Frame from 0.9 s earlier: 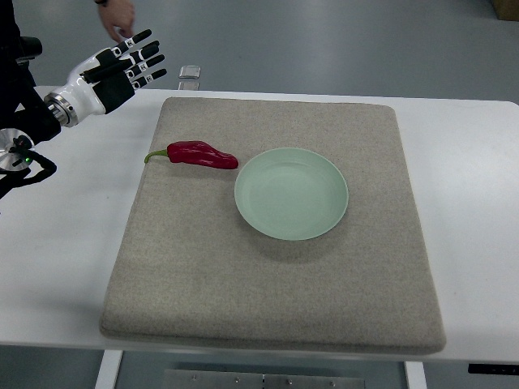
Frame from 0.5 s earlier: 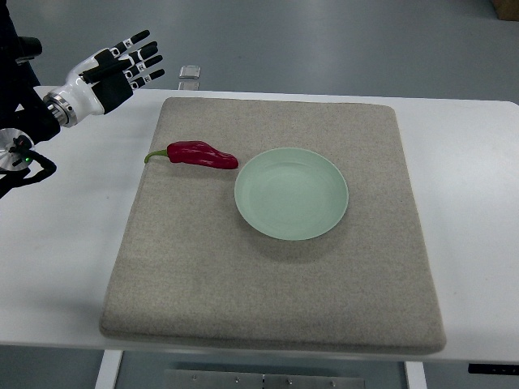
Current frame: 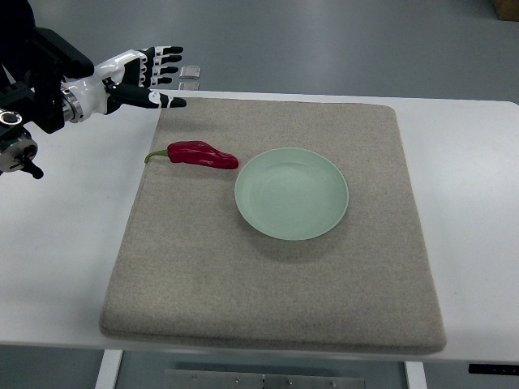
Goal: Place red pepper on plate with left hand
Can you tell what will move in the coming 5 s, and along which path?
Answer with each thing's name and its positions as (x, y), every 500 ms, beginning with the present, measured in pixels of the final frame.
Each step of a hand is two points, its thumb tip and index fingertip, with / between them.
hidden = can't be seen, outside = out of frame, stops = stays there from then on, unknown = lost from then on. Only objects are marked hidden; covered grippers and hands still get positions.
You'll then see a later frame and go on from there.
red pepper: (198, 155) (198, 155) (198, 155) (198, 155) (199, 152) (200, 142) (206, 111) (229, 99) (280, 139) (292, 165) (293, 176)
black and white robot hand: (186, 103)/(182, 49) (181, 161)/(206, 106) (192, 170)/(218, 119) (196, 175)/(221, 134) (198, 169)/(216, 142) (201, 155)/(214, 136) (208, 126)/(220, 105) (231, 115)/(243, 92) (281, 153)/(296, 132) (286, 184)/(310, 149) (273, 178)/(295, 128)

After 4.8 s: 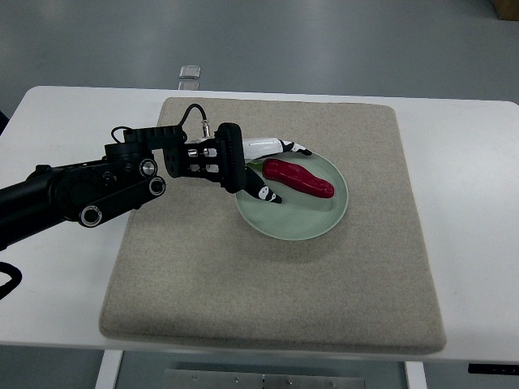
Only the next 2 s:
black and white robot hand: (281, 200)/(311, 154) (260, 144)/(271, 89) (228, 96)/(227, 38) (159, 79)/(169, 41) (148, 73)/(165, 39)

